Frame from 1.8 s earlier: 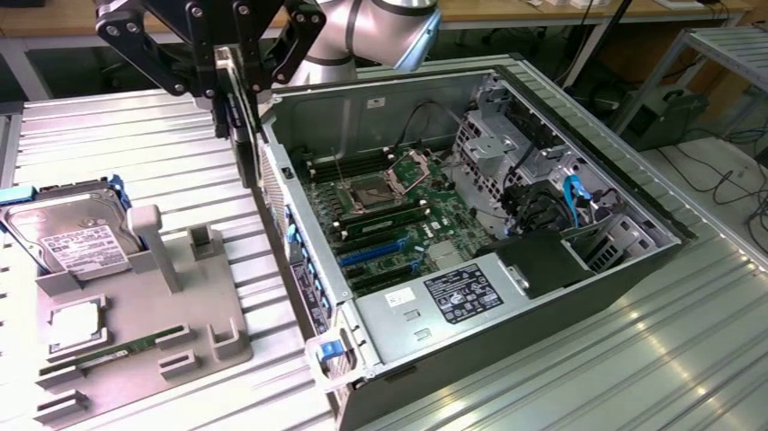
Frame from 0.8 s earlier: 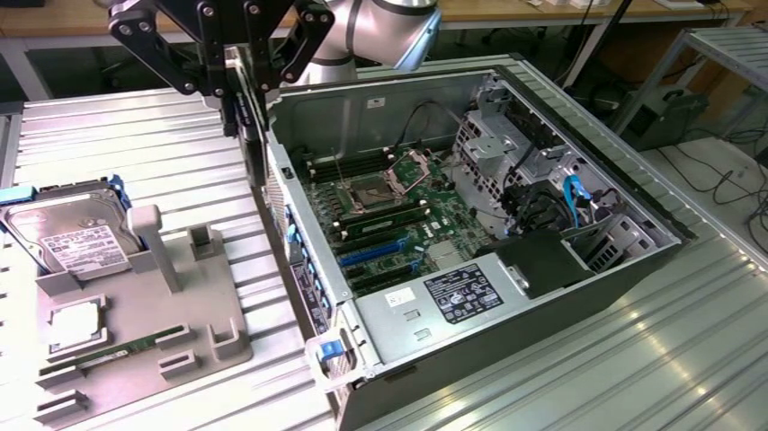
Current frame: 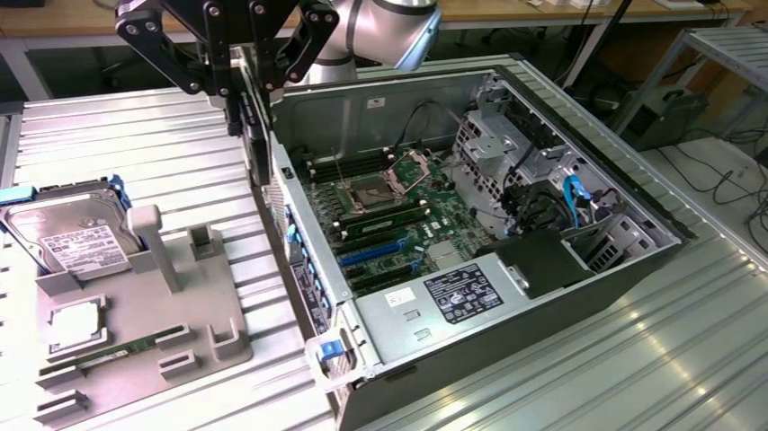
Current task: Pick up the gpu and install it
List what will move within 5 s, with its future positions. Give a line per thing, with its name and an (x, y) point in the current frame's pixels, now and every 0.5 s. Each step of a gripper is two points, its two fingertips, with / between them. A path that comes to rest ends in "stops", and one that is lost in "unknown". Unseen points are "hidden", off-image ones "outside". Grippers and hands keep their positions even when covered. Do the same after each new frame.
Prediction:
green graphics card with black fan: (254, 114) (257, 113) (259, 112) (263, 112) (266, 112) (269, 111) (273, 111) (276, 111) (279, 110) (285, 110) (289, 109)
gripper: (263, 126)/(240, 130) (265, 126)/(242, 129) (268, 125)/(245, 129) (271, 125)/(248, 128) (274, 124)/(251, 128) (277, 124)/(255, 127) (280, 123)/(257, 127) (282, 123)/(260, 126) (285, 122)/(263, 126) (290, 122)/(268, 125) (293, 121)/(272, 125)

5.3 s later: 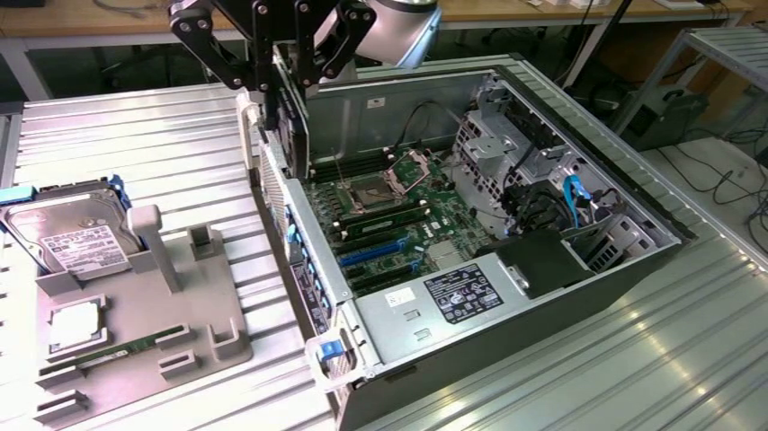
green graphics card with black fan: (292, 109) (295, 108) (300, 108) (304, 107) (309, 107) (314, 107) (319, 106) (323, 106) (327, 105) (331, 105) (335, 104)
gripper: (295, 121)/(274, 124) (299, 120)/(277, 124) (302, 120)/(281, 123) (308, 119)/(286, 122) (311, 118)/(290, 122) (317, 118)/(296, 121) (321, 117)/(300, 120) (324, 116)/(304, 120) (328, 116)/(308, 119) (332, 115)/(312, 118) (336, 115)/(316, 118)

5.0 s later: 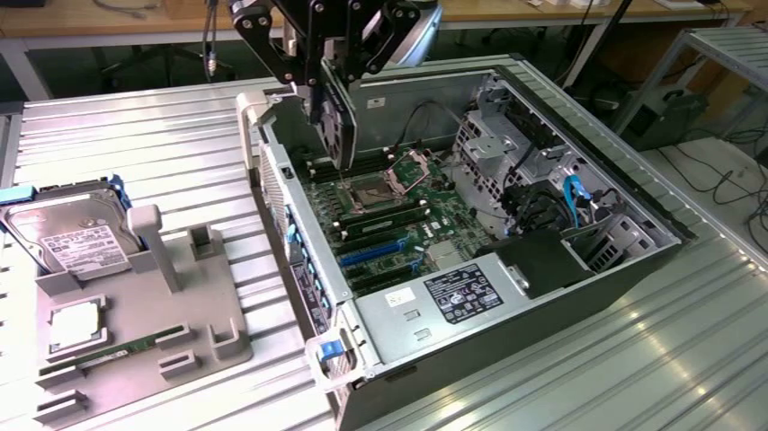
green graphics card with black fan: (335, 104) (338, 104) (341, 103) (352, 102) (370, 99) (378, 98) (387, 97) (395, 96) (404, 95) (409, 94) (414, 93)
gripper: (336, 115)/(316, 118) (338, 114)/(318, 117) (342, 114)/(322, 117) (346, 113)/(326, 116) (365, 110)/(346, 113) (384, 107)/(365, 110) (399, 105)/(382, 108) (403, 105)/(385, 107) (406, 104)/(389, 107) (409, 104)/(391, 106) (414, 103)/(397, 106)

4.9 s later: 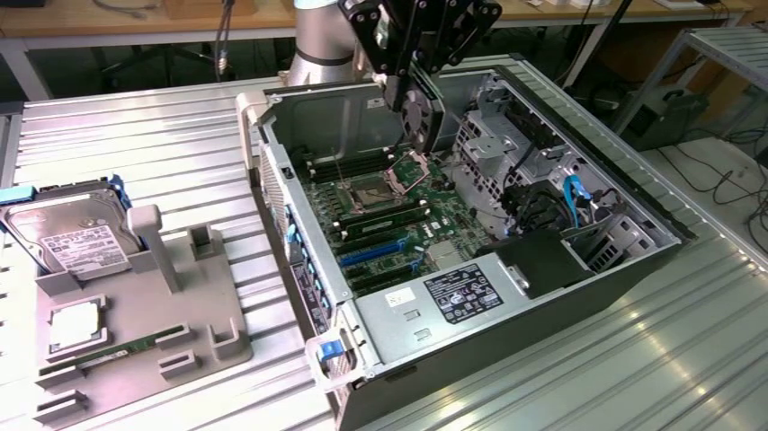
green graphics card with black fan: (413, 93) (418, 93) (423, 92) (427, 91) (431, 90) (437, 89) (442, 87) (448, 86) (455, 85) (461, 84) (468, 83)
gripper: (413, 103)/(395, 106) (418, 102)/(401, 105) (422, 102)/(405, 104) (426, 101)/(409, 104) (430, 101)/(413, 103) (435, 100)/(419, 102) (442, 99)/(426, 101) (447, 98)/(431, 100) (452, 97)/(436, 100) (464, 96)/(448, 98) (471, 95)/(456, 97)

